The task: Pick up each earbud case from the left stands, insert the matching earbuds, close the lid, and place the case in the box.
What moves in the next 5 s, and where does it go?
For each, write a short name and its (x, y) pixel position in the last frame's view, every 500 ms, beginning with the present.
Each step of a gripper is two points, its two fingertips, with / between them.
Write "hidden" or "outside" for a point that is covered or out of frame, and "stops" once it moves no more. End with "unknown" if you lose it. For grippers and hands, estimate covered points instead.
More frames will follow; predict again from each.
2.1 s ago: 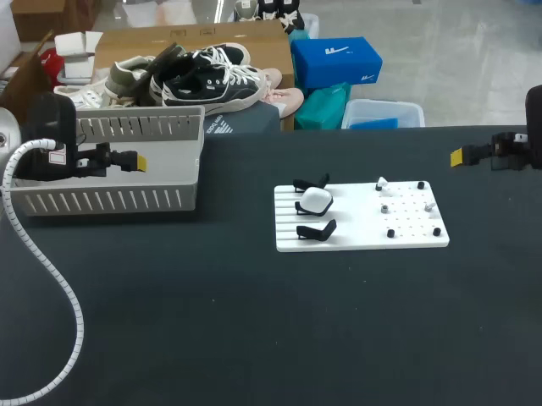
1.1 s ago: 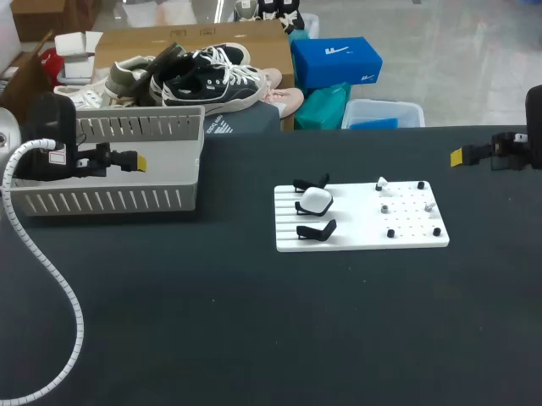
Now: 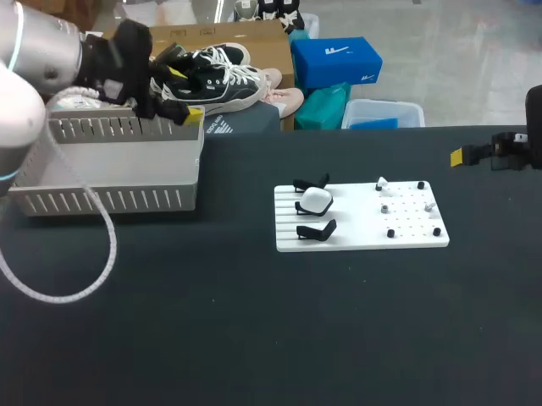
robot's left gripper: (185, 86)/(201, 118) (213, 111)/(221, 147) (257, 131)/(260, 166) (270, 134)/(269, 168) (272, 135)/(270, 169) (287, 154)/(289, 186) (296, 174)/(300, 205) (303, 184)/(307, 214) (311, 186)/(314, 215) (314, 191)/(317, 217) (314, 194)/(316, 215)

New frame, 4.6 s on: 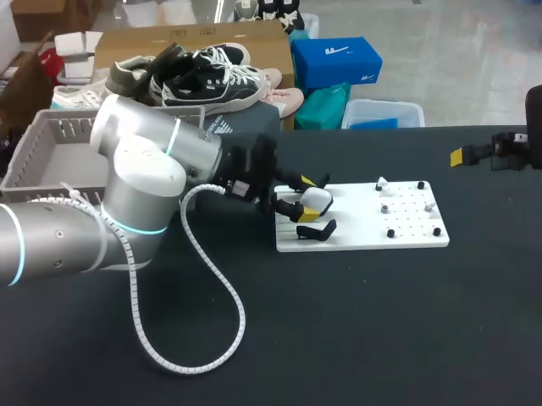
white earbud case: (316, 200) (316, 200) (316, 200) (315, 195) (315, 189) (316, 181) (329, 167) (346, 159) (351, 162) (356, 165) (358, 167)
robot's left gripper: (314, 192)/(317, 217) (314, 196)/(316, 214) (314, 198)/(315, 212) (314, 201)/(315, 209) (315, 198)/(316, 207) (311, 183)/(312, 192) (325, 168)/(326, 178) (349, 157)/(350, 168) (353, 162)/(355, 174) (355, 166)/(356, 177) (358, 167)/(359, 178)
robot's right gripper: (455, 161)/(492, 165) (455, 161)/(492, 165) (455, 161)/(492, 165) (455, 161)/(492, 165) (455, 161)/(492, 165) (455, 161)/(492, 165) (431, 172)/(466, 169) (402, 184)/(437, 177) (377, 182)/(411, 174) (373, 178)/(406, 170) (368, 177)/(401, 169)

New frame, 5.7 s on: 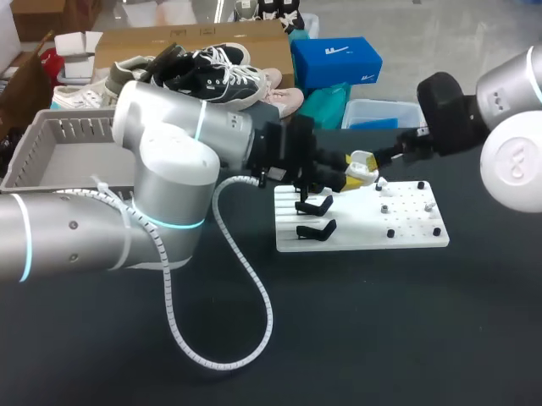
robot's left gripper: (360, 172)/(361, 184) (356, 168)/(357, 181) (360, 160)/(362, 172) (360, 166)/(362, 177) (358, 170)/(361, 181) (354, 172)/(357, 183) stops
robot's right gripper: (371, 167)/(405, 160) (402, 152)/(437, 147) (450, 183)/(488, 176) (450, 197)/(487, 183) (443, 202)/(480, 187) (435, 210)/(472, 193) (432, 212)/(467, 189) (434, 213)/(458, 194) (431, 212)/(448, 197) (427, 214)/(446, 198) (426, 212)/(443, 199)

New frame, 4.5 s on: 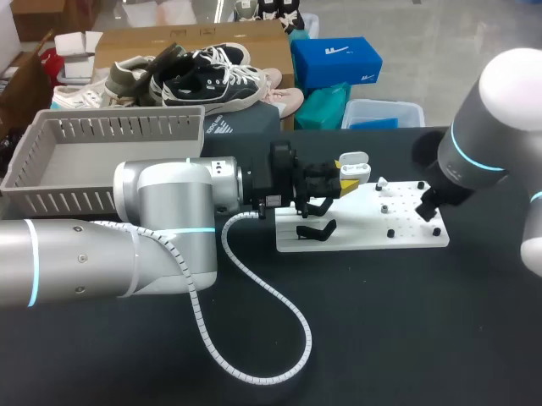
white earbud: hidden hidden hidden hidden hidden hidden (429, 206) (429, 200) (440, 195) (447, 190) (446, 182)
robot's right gripper: (427, 214)/(446, 198) (426, 212)/(443, 199) (423, 210)/(440, 197) (424, 211)/(440, 199) (427, 210)/(442, 199) (431, 211)/(442, 203) (430, 209)/(439, 203) (431, 206)/(438, 202) (446, 196)/(453, 192) (449, 197)/(457, 193) (443, 186)/(452, 186)

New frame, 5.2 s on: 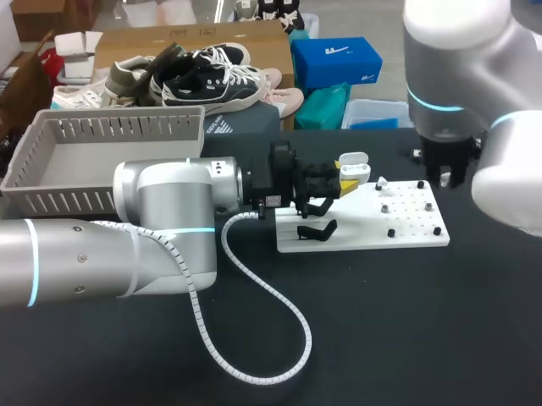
white earbud: (445, 178) hidden hidden hidden hidden hidden hidden hidden hidden (362, 168) (362, 168)
robot's right gripper: (443, 184)/(452, 185) (412, 164)/(420, 166) (379, 166)/(387, 169) (366, 171)/(374, 174) (363, 164)/(371, 166) (359, 165)/(367, 167) (360, 164)/(368, 167) (359, 168)/(367, 170) (352, 164)/(372, 169) (366, 159)/(388, 163) (391, 176)/(418, 180)

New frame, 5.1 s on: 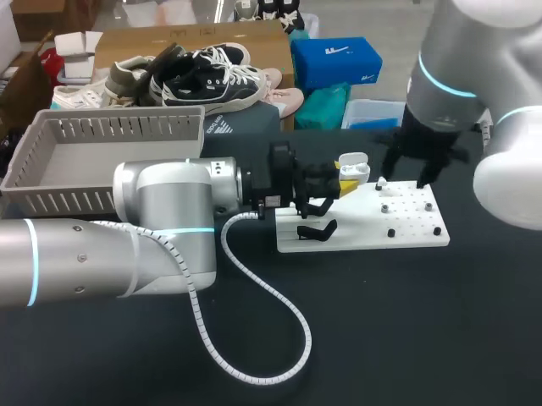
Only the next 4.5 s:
robot's right gripper: (392, 178)/(418, 184) (384, 183)/(407, 192) (378, 180)/(399, 188) (378, 182)/(399, 191) (377, 183)/(397, 191) (376, 183)/(396, 191) (376, 183)/(395, 191) (377, 184)/(393, 190) stops

